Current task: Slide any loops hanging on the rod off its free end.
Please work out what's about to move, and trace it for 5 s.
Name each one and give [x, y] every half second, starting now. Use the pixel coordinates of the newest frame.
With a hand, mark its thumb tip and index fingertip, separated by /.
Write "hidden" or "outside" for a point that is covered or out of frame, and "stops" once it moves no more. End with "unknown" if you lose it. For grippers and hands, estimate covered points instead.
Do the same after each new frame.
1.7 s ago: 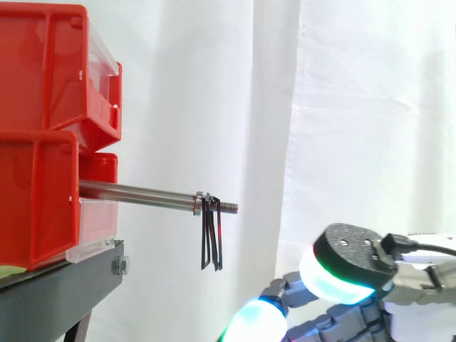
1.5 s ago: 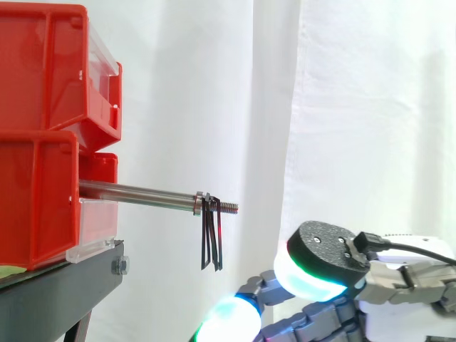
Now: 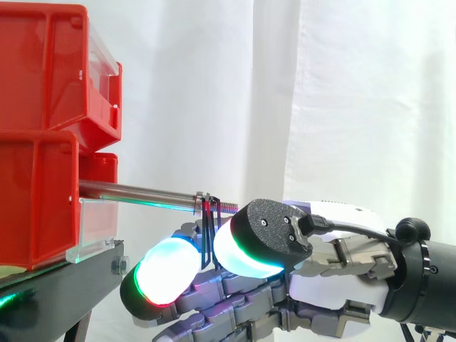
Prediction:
black rubber loop: [207, 233] [212, 232] [218, 230] [222, 230] [223, 230] [222, 229] [219, 228] [214, 226] [216, 227] [230, 228] [253, 230]
black rubber loop: [217, 234] [220, 233] [225, 230] [227, 230] [227, 230] [227, 228] [226, 227] [221, 225] [223, 227] [237, 228] [260, 230]
robot hand with glowing fingertips: [226, 260]/[186, 253] [225, 262]/[203, 255] [227, 267]/[214, 257] [238, 263]/[220, 256] [242, 252]/[222, 253] [237, 250]/[223, 253] [231, 255]/[224, 257] [225, 250]/[221, 251] [228, 253]/[224, 256] [245, 256]/[240, 258] [272, 256]/[267, 258]

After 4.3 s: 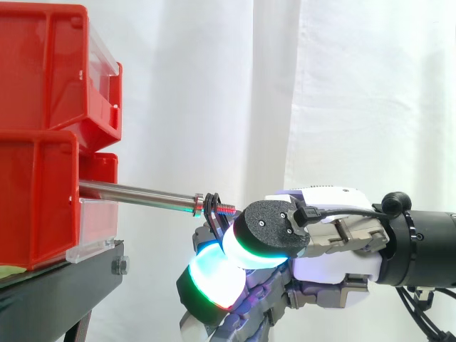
black rubber loop: [221, 227] [244, 230] [265, 236] [286, 218] [310, 220] [323, 220] [307, 226] [304, 229] [307, 231] [305, 242] [314, 245]
black rubber loop: [228, 227] [251, 230] [271, 233] [290, 214] [321, 210] [332, 210] [322, 211] [322, 212] [326, 214] [322, 216] [312, 229]
robot hand with glowing fingertips: [234, 256]/[229, 258] [261, 256]/[256, 258] [289, 251]/[284, 254] [310, 224]/[304, 227] [333, 233]/[319, 229] [343, 237]/[324, 229] [340, 235]/[324, 230] [341, 237]/[325, 232] [344, 240]/[327, 235] [343, 237]/[328, 236] [335, 231]/[328, 235]

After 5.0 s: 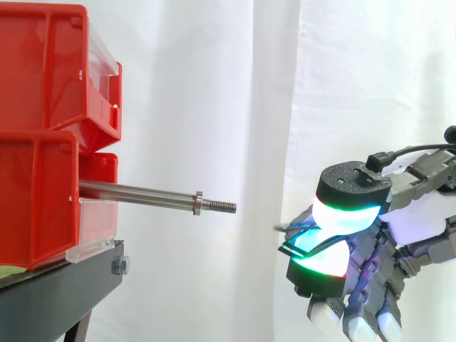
black rubber loop: [314, 245] [330, 252] [331, 254] [328, 254] [328, 256] [342, 261] [351, 256] [345, 261] [345, 266] [349, 260] [357, 250]
black rubber loop: [312, 229] [335, 232] [338, 240] [336, 248] [337, 256] [349, 260] [358, 256] [354, 261] [352, 265] [355, 259] [362, 249]
robot hand with glowing fingertips: [335, 231]/[328, 235] [350, 245]/[328, 235] [349, 244]/[328, 235] [343, 239]/[328, 236] [341, 237]/[328, 236] [348, 241]/[330, 236] [348, 236]/[333, 235] [350, 241]/[332, 235] [349, 239]/[332, 235] [345, 233]/[332, 235] [343, 229]/[335, 235]

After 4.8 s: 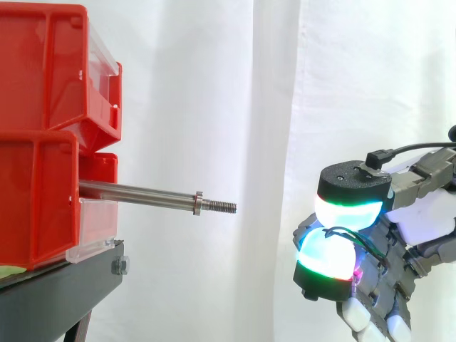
black rubber loop: [356, 247] [358, 254] [361, 262] [362, 266] [361, 257] [359, 259] [357, 263] [353, 259] stops
black rubber loop: [360, 246] [366, 254] [371, 263] [370, 274] [367, 262] [365, 262] [362, 271] [360, 272] stops
robot hand with glowing fingertips: [340, 227]/[333, 234] [348, 232]/[338, 236] [355, 238]/[344, 238] [366, 250]/[347, 240] [359, 244]/[347, 240] [365, 249]/[348, 241] [371, 253]/[348, 242] [365, 247]/[348, 242] [358, 239]/[348, 241] [352, 235]/[348, 241] [358, 241]/[348, 242]

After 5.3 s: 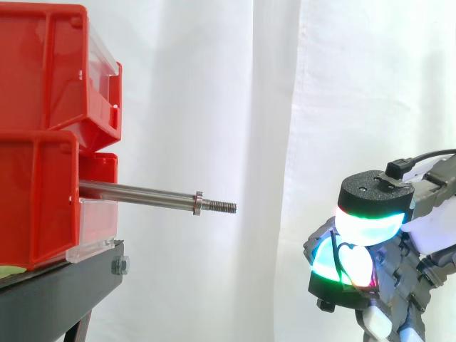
black rubber loop: [354, 260] [355, 260] [355, 260] [356, 262] [357, 264] [358, 266] [359, 270] [345, 253] [327, 231] [309, 209] [306, 206]
black rubber loop: [358, 272] [375, 285] [377, 296] hidden hidden hidden hidden hidden hidden hidden hidden
robot hand with glowing fingertips: [359, 242]/[348, 242] [365, 246]/[348, 242] [359, 238]/[348, 242] [353, 237]/[347, 242] [348, 235]/[347, 242] [348, 236]/[348, 243] [352, 239]/[350, 245] [342, 223]/[337, 229] [328, 203]/[322, 207] [315, 182]/[306, 186] [313, 179]/[304, 183]

